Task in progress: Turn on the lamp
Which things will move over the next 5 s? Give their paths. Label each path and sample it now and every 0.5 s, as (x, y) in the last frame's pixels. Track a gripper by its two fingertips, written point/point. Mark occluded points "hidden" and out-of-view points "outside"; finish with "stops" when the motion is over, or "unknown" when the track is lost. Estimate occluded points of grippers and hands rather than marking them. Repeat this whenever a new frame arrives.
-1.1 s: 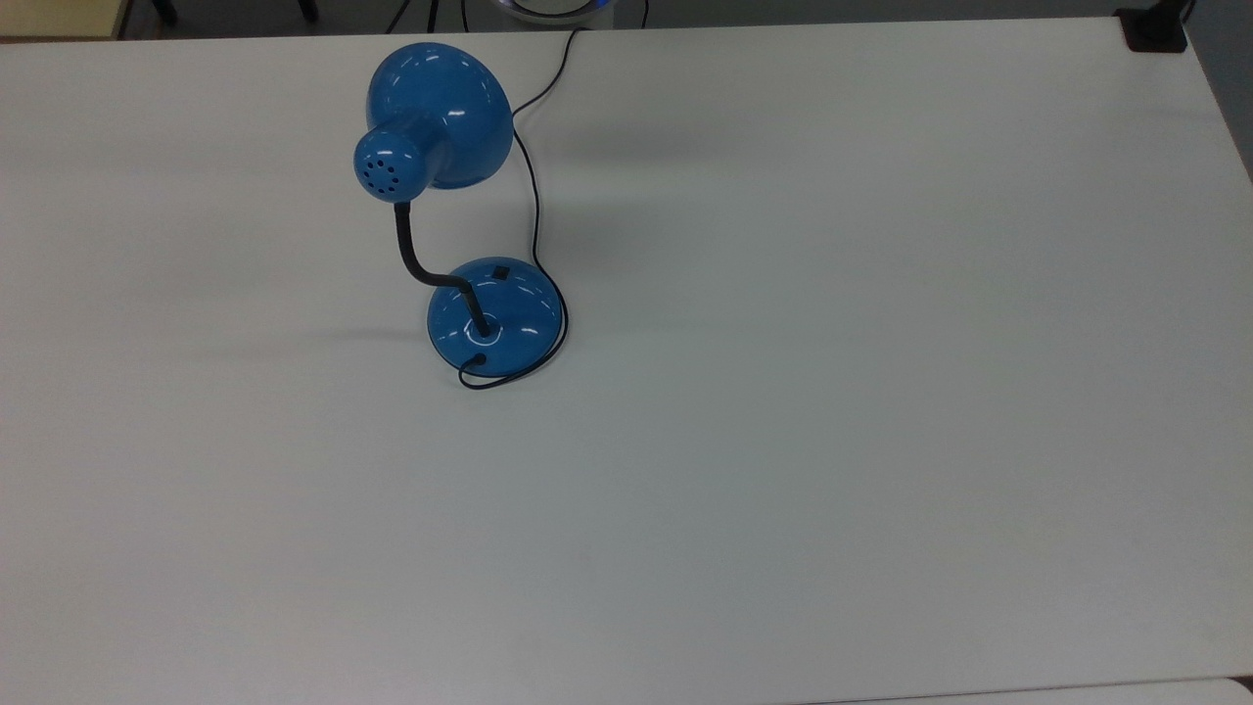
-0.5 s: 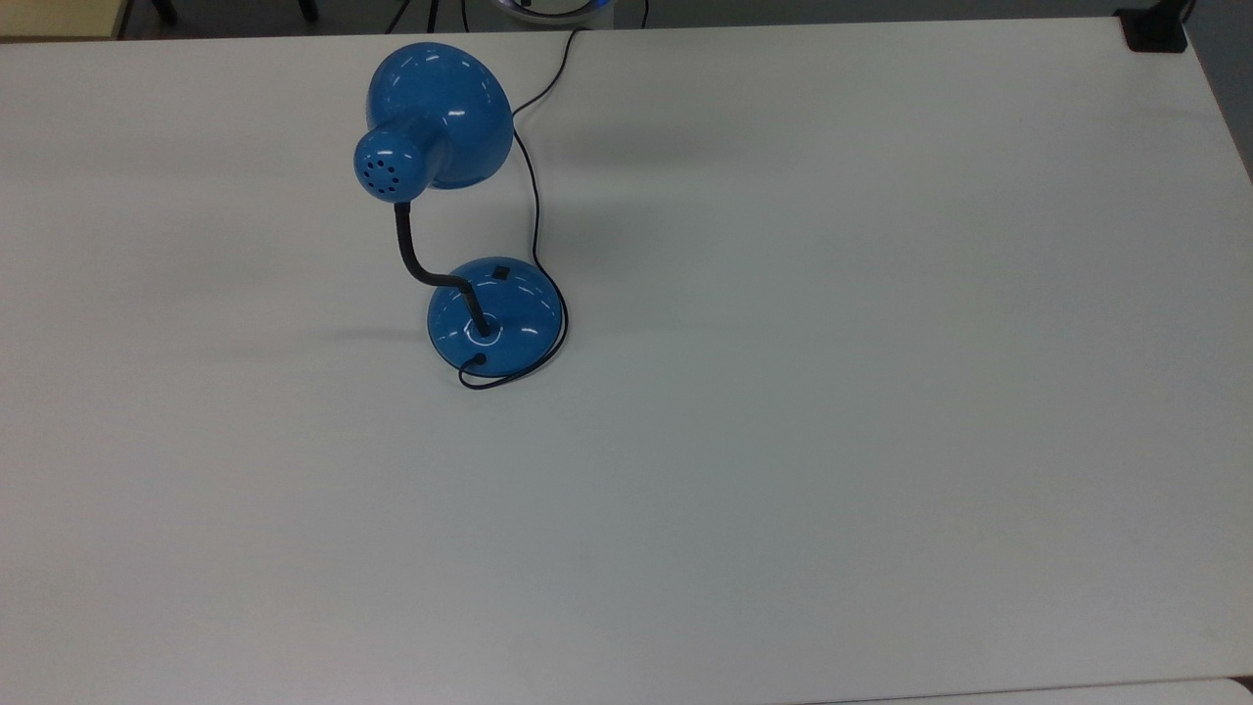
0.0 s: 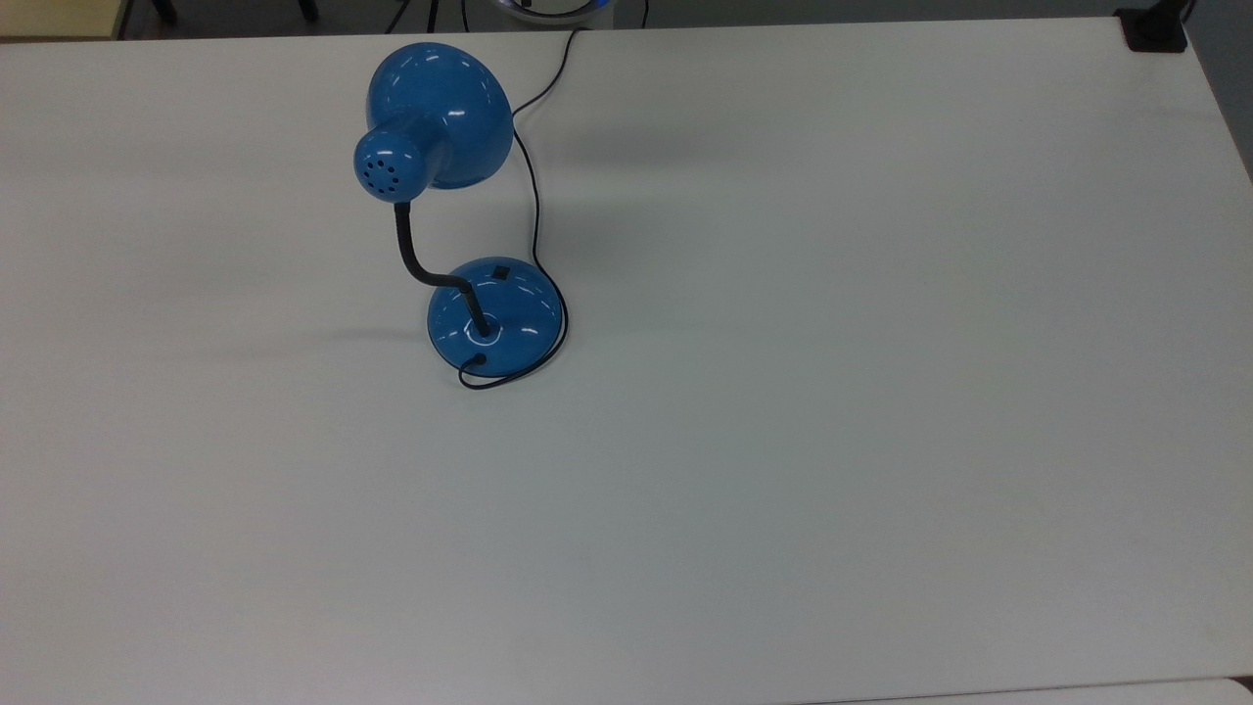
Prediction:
black robot gripper: outside outside outside outside (457, 102)/(467, 100) (528, 202)/(536, 202) (522, 246)/(530, 246) (509, 259)/(517, 259) (496, 276)/(505, 276) (497, 283)/(505, 283) (489, 282)/(497, 282)

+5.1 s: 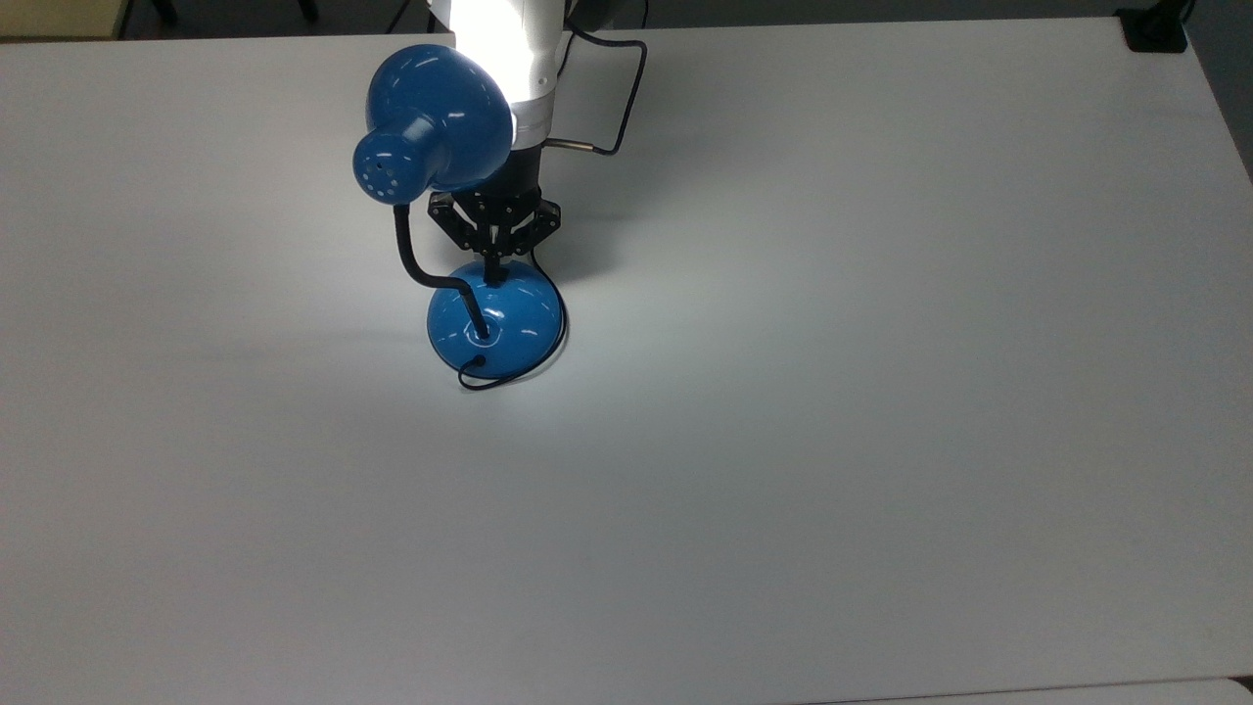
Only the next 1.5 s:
black robot gripper: (488, 282)/(495, 282) (474, 227)/(490, 229) (485, 155)/(559, 172) (522, 80)/(625, 96)

